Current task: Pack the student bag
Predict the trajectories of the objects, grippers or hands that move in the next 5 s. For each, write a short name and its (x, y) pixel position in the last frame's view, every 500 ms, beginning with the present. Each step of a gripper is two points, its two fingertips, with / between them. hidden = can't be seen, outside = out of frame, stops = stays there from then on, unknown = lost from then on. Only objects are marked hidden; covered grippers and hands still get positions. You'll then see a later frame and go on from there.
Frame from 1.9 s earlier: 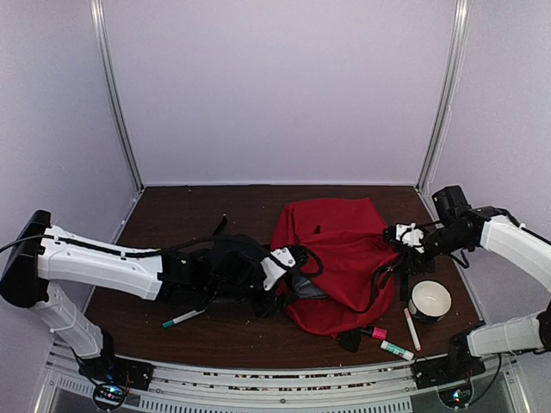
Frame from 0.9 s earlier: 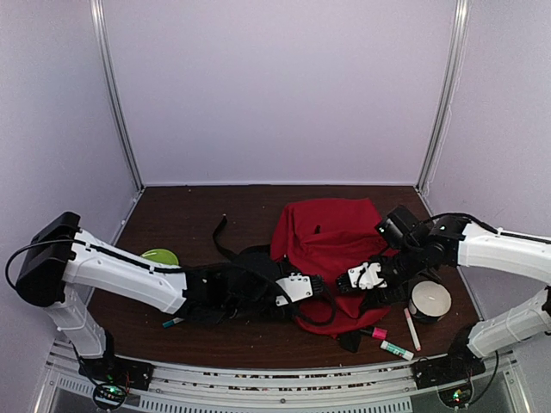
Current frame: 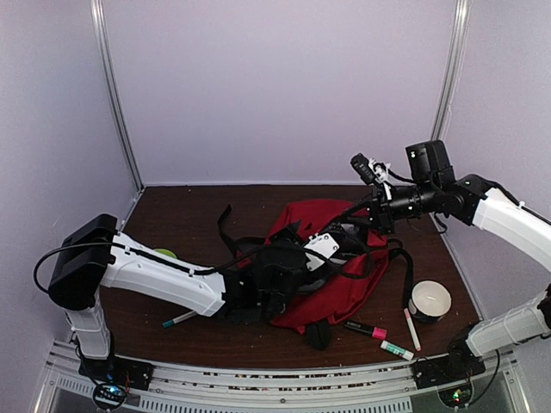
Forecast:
left gripper: (339, 270)/(337, 266) (317, 257)/(315, 253) (314, 264)/(312, 261) (305, 286)/(302, 282) (299, 298)/(296, 293) (297, 305)/(293, 299) (316, 325)/(314, 318) (339, 318)/(337, 311) (359, 305)/(357, 299) (352, 298)/(348, 292) (340, 292)/(336, 285)
right gripper: (342, 220)/(343, 215) (359, 257)/(359, 250) (374, 289)/(374, 279) (374, 301)/(374, 291) (370, 306)/(370, 297) (372, 295)/(370, 288) (375, 275)/(373, 270) (381, 267)/(380, 261) (387, 261)/(387, 255) (377, 265)/(377, 258) (365, 270)/(365, 261)

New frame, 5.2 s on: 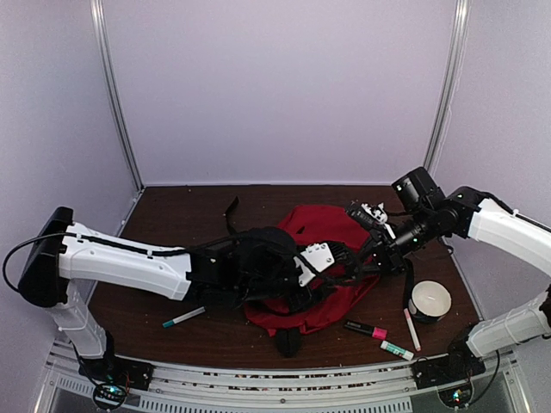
red backpack: (313, 270) (312, 271) (312, 272) (314, 273) (315, 274) (315, 274) (315, 274) (315, 274) (316, 273) (318, 273) (324, 275)
black highlighter with pink cap: (365, 329) (365, 329) (365, 329) (365, 329) (365, 329) (365, 329) (365, 329) (365, 329) (365, 329) (367, 330) (376, 332)
left gripper: (336, 290)/(331, 282) (343, 289)/(338, 280) (351, 282)/(345, 273) (355, 283)/(349, 275) (356, 289)/(351, 282) (353, 306)/(351, 299) (353, 319)/(353, 312) (354, 321)/(354, 315) (346, 328)/(346, 323) (331, 332)/(331, 327) (319, 323)/(319, 318)
right gripper: (360, 272)/(360, 262) (359, 273)/(358, 265) (362, 272)/(361, 264) (372, 269)/(371, 260) (380, 275)/(377, 264) (382, 295)/(378, 282) (383, 306)/(379, 293) (376, 307)/(373, 298) (370, 302)/(369, 296) (373, 301)/(373, 295) (380, 304)/(379, 298)

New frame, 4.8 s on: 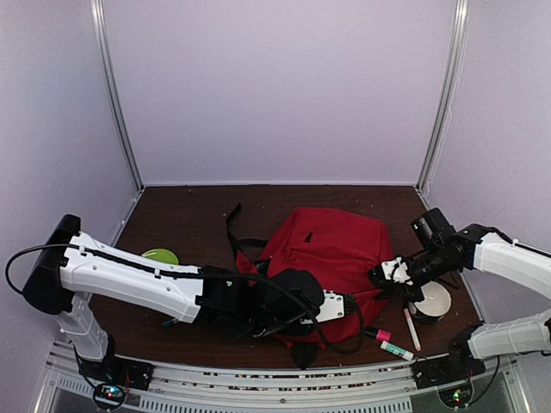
red backpack: (320, 274) (328, 276) (335, 279) (342, 280) (340, 276) (326, 263) (327, 263) (332, 267) stops
black highlighter with pink cap: (370, 331) (383, 332) (395, 333) (400, 334) stops
left gripper: (324, 331)/(323, 326) (314, 313)/(314, 308) (305, 296)/(306, 290) (305, 299)/(306, 294) (305, 274)/(306, 270) (293, 234)/(293, 230) (285, 247)/(285, 241) (304, 280)/(302, 272) (351, 309)/(345, 299) (362, 310)/(357, 299) (365, 315)/(360, 304)
right gripper: (376, 299)/(377, 294) (383, 309)/(381, 302) (391, 319)/(384, 309) (381, 313)/(377, 304) (364, 291)/(362, 282) (352, 271)/(351, 261) (366, 288)/(365, 279) (379, 304)/(377, 297) (375, 300)/(374, 294) (371, 297)/(371, 291) (369, 294)/(369, 288)

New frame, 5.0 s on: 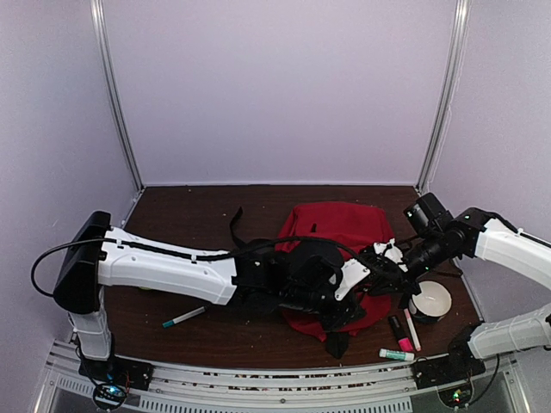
left gripper: (365, 315)/(360, 305) (364, 314)/(358, 305) (361, 313)/(357, 303) (350, 302)/(357, 289) (353, 302)/(354, 293) (356, 311)/(354, 301) (364, 308)/(360, 296) (364, 301)/(364, 291) (367, 294)/(370, 286) (371, 293)/(373, 285) (371, 292)/(374, 283)
right gripper: (369, 294)/(369, 288) (368, 292)/(368, 286) (366, 290)/(367, 285) (366, 289)/(368, 285) (371, 296)/(371, 285) (378, 302)/(377, 286) (377, 298)/(378, 290) (378, 297)/(380, 291) stops

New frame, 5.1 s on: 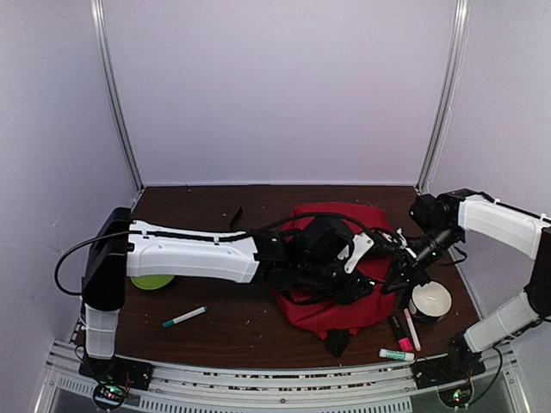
red backpack: (331, 266) (332, 265) (332, 265) (332, 266) (332, 266) (333, 265) (340, 266) stops
left gripper: (371, 292)/(375, 282) (358, 302)/(366, 280) (362, 295)/(366, 280) (361, 289)/(365, 280) (369, 290)/(370, 282) (356, 288)/(357, 282) (332, 290)/(333, 285) (305, 291)/(306, 286) (288, 287)/(289, 283) (293, 287)/(294, 283) (289, 283)/(290, 278)
right gripper: (381, 293)/(382, 288) (380, 287)/(380, 283) (379, 287)/(380, 283) (380, 289)/(381, 285) (380, 289)/(381, 285) (379, 287)/(380, 283) (391, 285)/(392, 281) (399, 287)/(400, 280) (376, 292)/(376, 278) (333, 300)/(329, 281) (327, 308)/(323, 294)

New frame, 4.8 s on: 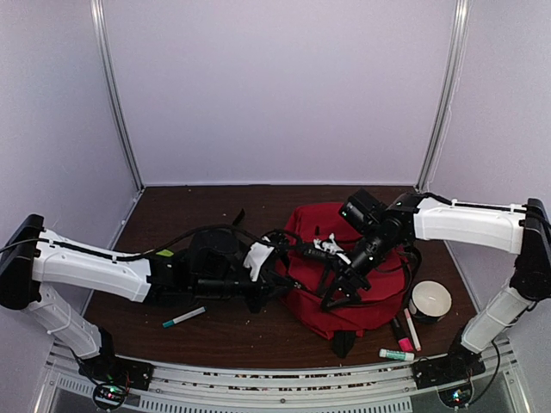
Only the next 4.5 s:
red backpack: (343, 268) (343, 271) (337, 274) (322, 275) (313, 275) stops
left gripper: (293, 286)/(294, 282) (282, 275)/(283, 271) (270, 261)/(271, 257) (250, 253)/(251, 248) (248, 242)/(252, 232) (273, 233)/(281, 220) (260, 257)/(266, 250) (196, 307)/(206, 297) (183, 325)/(193, 316) (187, 324)/(194, 317)
right gripper: (323, 309)/(319, 292) (334, 306)/(333, 297) (324, 303)/(324, 298) (323, 265)/(321, 261) (323, 248)/(320, 245) (313, 278)/(311, 274) (314, 284)/(312, 281) (326, 264)/(323, 260) (336, 251)/(333, 247) (332, 257)/(324, 253)

